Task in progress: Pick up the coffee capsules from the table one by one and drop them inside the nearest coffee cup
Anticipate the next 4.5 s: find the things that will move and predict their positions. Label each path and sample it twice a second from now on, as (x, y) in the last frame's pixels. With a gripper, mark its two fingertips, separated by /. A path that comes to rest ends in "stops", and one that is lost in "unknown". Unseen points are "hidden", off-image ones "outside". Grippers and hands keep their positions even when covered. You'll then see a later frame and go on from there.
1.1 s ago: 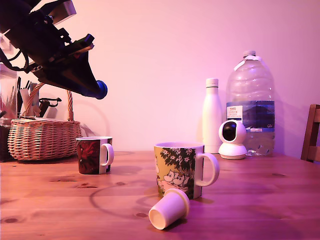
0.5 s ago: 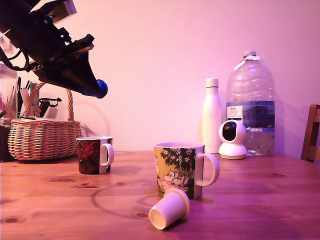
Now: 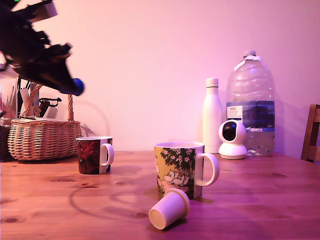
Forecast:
blue coffee capsule: (75, 87) (80, 95) (89, 101) (97, 108) (97, 122) (94, 127) hidden hidden hidden hidden
gripper: (67, 90)/(74, 89) (62, 89)/(70, 89) (85, 101)/(92, 100) (91, 113)/(98, 112) (87, 128)/(94, 127) (86, 129)/(93, 128) (83, 125)/(101, 124) (84, 124)/(101, 123) (96, 82)/(98, 81) (89, 75)/(89, 75)

